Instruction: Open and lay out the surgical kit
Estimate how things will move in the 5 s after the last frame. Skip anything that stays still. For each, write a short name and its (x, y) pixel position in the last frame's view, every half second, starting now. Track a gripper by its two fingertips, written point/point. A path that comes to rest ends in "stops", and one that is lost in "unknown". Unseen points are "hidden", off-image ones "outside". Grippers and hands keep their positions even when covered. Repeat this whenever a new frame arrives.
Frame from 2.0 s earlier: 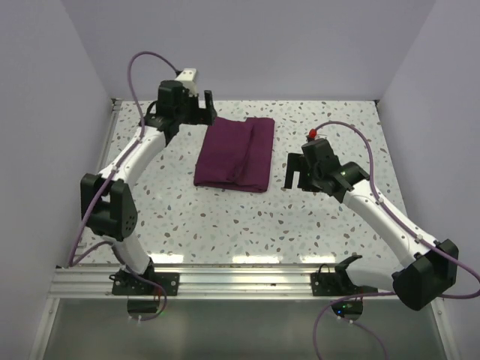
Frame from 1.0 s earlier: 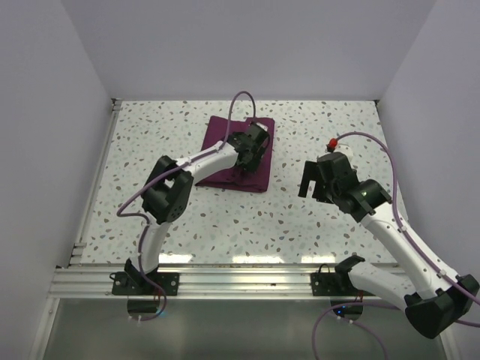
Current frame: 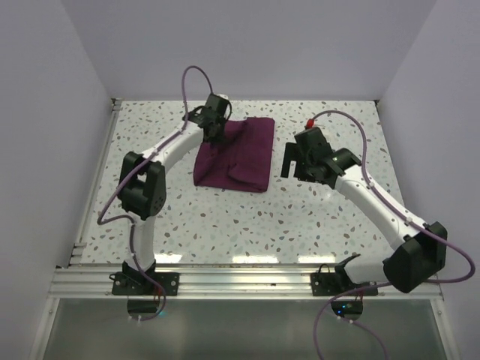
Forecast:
purple cloth wrap: (235, 155) (212, 153) (211, 153) (218, 153) (229, 154) (239, 155) stops
robot's left gripper: (215, 139)/(215, 139) (150, 163)/(173, 157) (152, 168)/(174, 162) (162, 173)/(162, 173) (167, 177)/(170, 175) (163, 175)/(184, 166) (163, 174)/(185, 165) (162, 176)/(184, 167) (160, 179)/(183, 171) stops
robot's right gripper: (286, 173)/(312, 177) (231, 161)/(255, 158) (231, 173)/(237, 171) (265, 167)/(265, 167) (309, 176)/(328, 176) (305, 143)/(326, 148) (306, 135)/(319, 140) (306, 135)/(317, 139) (310, 136)/(312, 137) (313, 138)/(313, 138) (319, 138)/(320, 139)

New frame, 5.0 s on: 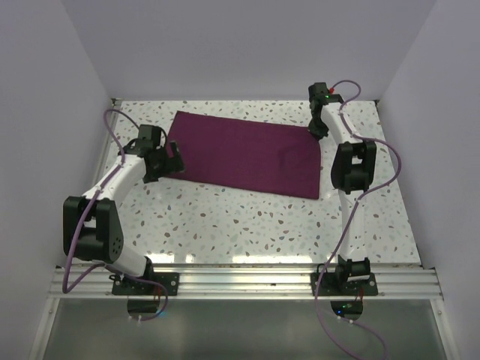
purple cloth wrap: (242, 155) (242, 155) (242, 155) (242, 155) (242, 155) (242, 155) (242, 155) (242, 155) (242, 155) (239, 163) (236, 184)
robot's left gripper: (159, 179)/(182, 171) (158, 179)/(181, 171) (156, 182)/(179, 174) (156, 183)/(179, 175) (156, 184)/(179, 175) (156, 184)/(179, 176) (156, 184)/(179, 176) (157, 185)/(180, 177) (158, 173)/(181, 165) (155, 148)/(178, 139) (150, 134)/(174, 123)
robot's right gripper: (319, 138)/(320, 139) (321, 139)/(324, 140) (327, 138)/(334, 142) (323, 137)/(333, 141) (322, 137)/(329, 141) (322, 140)/(326, 142) (320, 141)/(321, 142) (320, 145)/(320, 145) (319, 134)/(319, 134) (275, 177)/(275, 177) (318, 245)/(323, 246)

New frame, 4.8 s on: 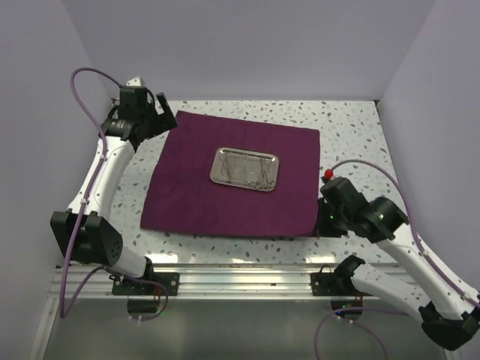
purple cloth wrap: (235, 179) (236, 193) (236, 199) (236, 199) (238, 197) (240, 187) (241, 184) stops
steel instrument tray: (245, 169) (245, 170) (245, 170) (245, 170) (247, 169) (248, 161) (251, 157) stops
steel scissors: (265, 175) (266, 175) (266, 175) (266, 175) (268, 173) (269, 165) (270, 162) stops
steel tweezers: (226, 166) (226, 169) (227, 169) (227, 169) (228, 169) (230, 161) (233, 157) stops
steel scalpel handle: (246, 155) (246, 156) (246, 157) (246, 157) (247, 156) (248, 148) (251, 144) stops
robot's left gripper: (151, 133)/(174, 122) (152, 137)/(176, 127) (158, 147)/(179, 140) (158, 144)/(176, 138) (170, 144)/(170, 144) (170, 138)/(170, 138) (156, 142)/(175, 133) (152, 154)/(172, 143) (167, 168)/(189, 160) stops
robot's right gripper: (314, 231)/(314, 231) (300, 229)/(329, 231) (296, 159)/(319, 168) (299, 152)/(320, 159) (306, 154)/(307, 154) (305, 142)/(305, 142) (301, 136)/(319, 145) (275, 128)/(289, 132) (271, 155)/(280, 156) (268, 160)/(276, 160) (273, 159)/(275, 159)

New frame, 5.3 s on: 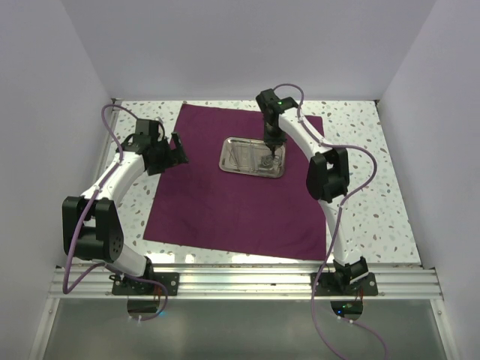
steel scissors: (272, 158) (274, 162) (274, 162) (275, 162) (275, 162) (275, 162) (276, 163) (283, 168) (300, 189) (292, 232) (292, 231)
robot's left gripper: (166, 170)/(187, 161) (166, 168)/(187, 160) (164, 167)/(186, 159) (164, 167)/(186, 159) (164, 165)/(186, 157) (164, 164)/(186, 156) (162, 165)/(185, 157) (166, 158)/(188, 151) (206, 153)/(226, 151) (227, 153)/(241, 152) (232, 163)/(237, 162)
robot's right gripper: (273, 149)/(275, 149) (271, 158)/(279, 158) (275, 160)/(278, 160) (276, 161)/(277, 161) (274, 156)/(275, 156) (276, 166)/(281, 166) (278, 166)/(278, 166) (278, 163)/(278, 163) (300, 197)/(300, 197) (285, 230)/(309, 235) (288, 224)/(314, 229)

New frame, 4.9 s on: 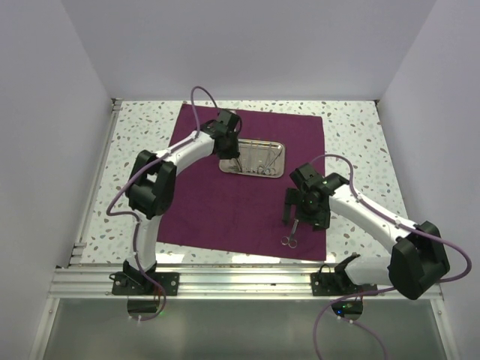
steel tweezers: (235, 157) (235, 157) (235, 157) (234, 157) (233, 154) (224, 165) (202, 217) stops
robot's left gripper: (233, 158)/(237, 158) (233, 166)/(239, 165) (234, 163)/(240, 162) (233, 162)/(234, 162) (233, 160)/(233, 160) (225, 165)/(225, 165) (198, 220)/(202, 220) (190, 219)/(212, 219) (188, 214)/(210, 215) (183, 212)/(205, 212) (181, 211)/(202, 211)
robot's right gripper: (286, 224)/(312, 229) (290, 226)/(316, 230) (290, 226)/(316, 229) (291, 226)/(317, 229) (290, 226)/(316, 228) (285, 216)/(310, 217) (257, 164)/(280, 167) (251, 152)/(261, 153) (254, 144)/(262, 146) (255, 141)/(262, 143) (256, 144)/(256, 144)

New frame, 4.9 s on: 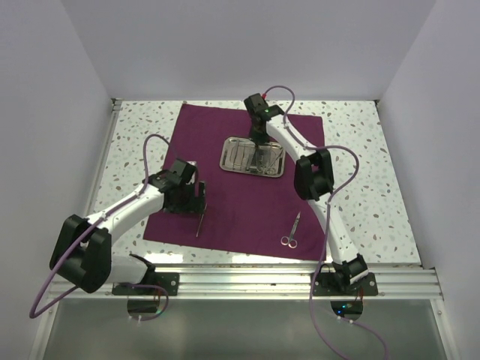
steel scalpel handle: (254, 145) (254, 147) (253, 140) (262, 155) (269, 184) stops
robot's left gripper: (181, 211)/(202, 211) (180, 212)/(201, 212) (183, 208)/(203, 208) (187, 183)/(208, 182) (205, 150)/(227, 150) (253, 175)/(270, 183) (261, 182)/(277, 191) (263, 180)/(275, 188) (267, 184)/(270, 186) (266, 187)/(273, 193) (268, 188)/(268, 188)
robot's right gripper: (257, 144)/(257, 144) (253, 145)/(253, 145) (255, 131)/(255, 131) (265, 155)/(265, 155) (252, 186)/(275, 191) (286, 174)/(311, 182) (304, 184)/(330, 192) (307, 184)/(332, 191) (310, 184)/(334, 192) stops

